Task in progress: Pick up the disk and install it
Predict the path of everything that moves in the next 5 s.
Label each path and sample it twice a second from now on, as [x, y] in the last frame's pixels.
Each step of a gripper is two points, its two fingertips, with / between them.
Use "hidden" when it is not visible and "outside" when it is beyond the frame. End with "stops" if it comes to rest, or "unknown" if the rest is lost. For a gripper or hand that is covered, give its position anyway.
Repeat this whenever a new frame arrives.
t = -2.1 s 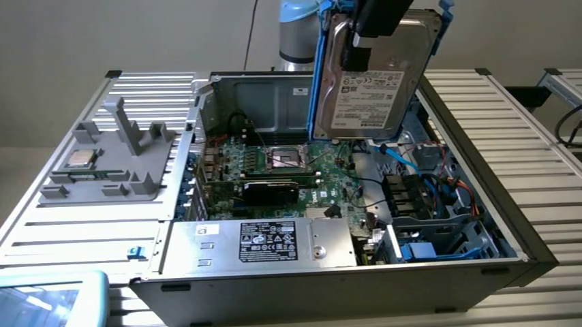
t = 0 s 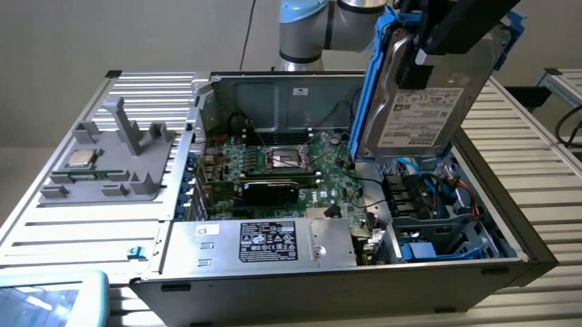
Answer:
hard disk in blue caddy: [424, 90] [441, 97] [459, 104] [477, 111] [485, 114] [488, 115] [488, 115] [489, 116] [490, 116] [491, 117] [493, 124]
gripper: [400, 69]/[410, 85] [418, 74]/[430, 91] [435, 81]/[449, 99] [454, 88]/[469, 107] [463, 91]/[479, 111] [463, 91]/[480, 111] [464, 92]/[481, 112] [464, 92]/[481, 112] [464, 92]/[481, 112] [465, 93]/[482, 113] [470, 97]/[487, 118]

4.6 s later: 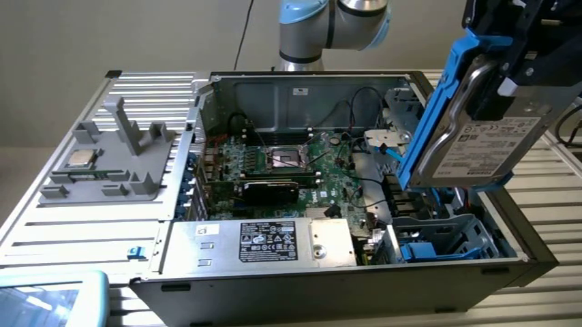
hard disk in blue caddy: [491, 117] [493, 125] [496, 134] [498, 142] [496, 147] [495, 152] [493, 158] [491, 163] [488, 167] [484, 170] [480, 173]
gripper: [467, 93]/[484, 113] [471, 99]/[488, 120] [471, 110]/[488, 132] [476, 118]/[492, 139] [476, 124]/[492, 145] [475, 129]/[490, 150] [472, 135]/[487, 156] [471, 139]/[486, 160] [471, 144]/[486, 164] [464, 146]/[479, 166] [460, 151]/[474, 171]

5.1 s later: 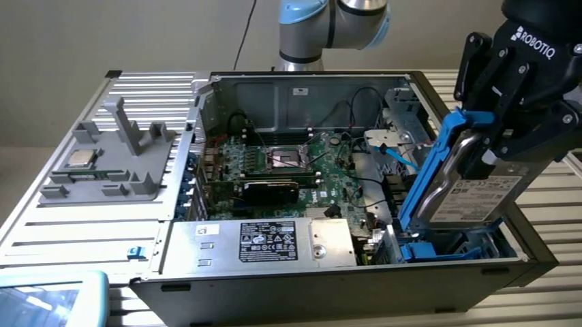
hard disk in blue caddy: [479, 174] [476, 177] [472, 181] [470, 184] [468, 187] [468, 190] [464, 197] [455, 210] [446, 224] [436, 237] [431, 245]
gripper: [459, 152]/[473, 172] [456, 154]/[469, 174] [453, 159]/[465, 179] [452, 161]/[464, 182] [451, 164]/[463, 185] [451, 167]/[462, 187] [449, 170]/[461, 190] [447, 173]/[458, 193] [446, 175]/[456, 196] [443, 174]/[457, 200] [448, 171]/[465, 202]

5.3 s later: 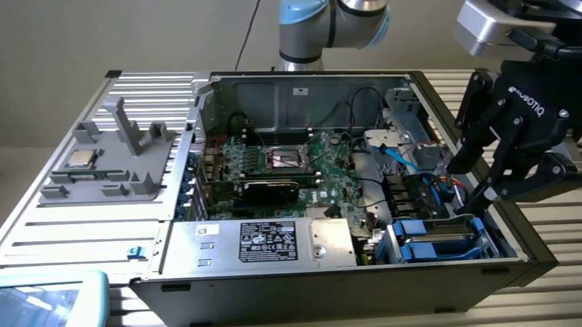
gripper: [460, 171]/[478, 201] [474, 168]/[493, 198] [477, 162]/[496, 191] [481, 157]/[500, 185] stops

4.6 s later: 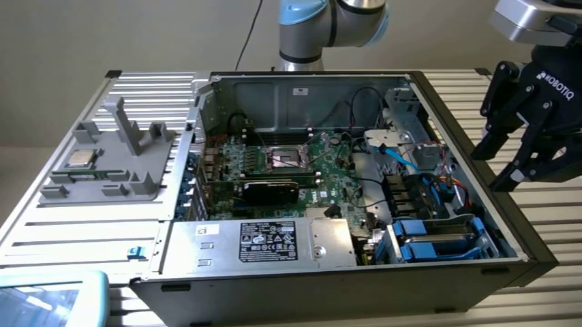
gripper: [482, 157]/[501, 184] [484, 157]/[500, 184] [486, 157]/[502, 184] [486, 156]/[501, 184] [483, 156]/[497, 183] [483, 156]/[496, 183] [479, 157]/[491, 183] [470, 159]/[482, 185] [465, 161]/[475, 187] [461, 166]/[469, 191] [454, 168]/[461, 194]

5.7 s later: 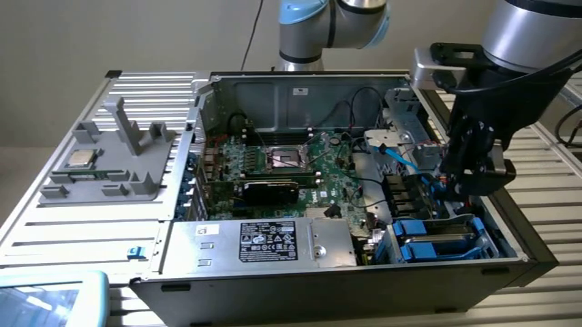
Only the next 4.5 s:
gripper: [449, 171]/[454, 195] [449, 173]/[453, 197] [446, 173]/[449, 196] [445, 172]/[448, 196] [445, 177]/[447, 192] [438, 172]/[439, 186] [435, 171]/[436, 185] [438, 174]/[440, 188] [443, 178]/[445, 192] [446, 179]/[448, 192]

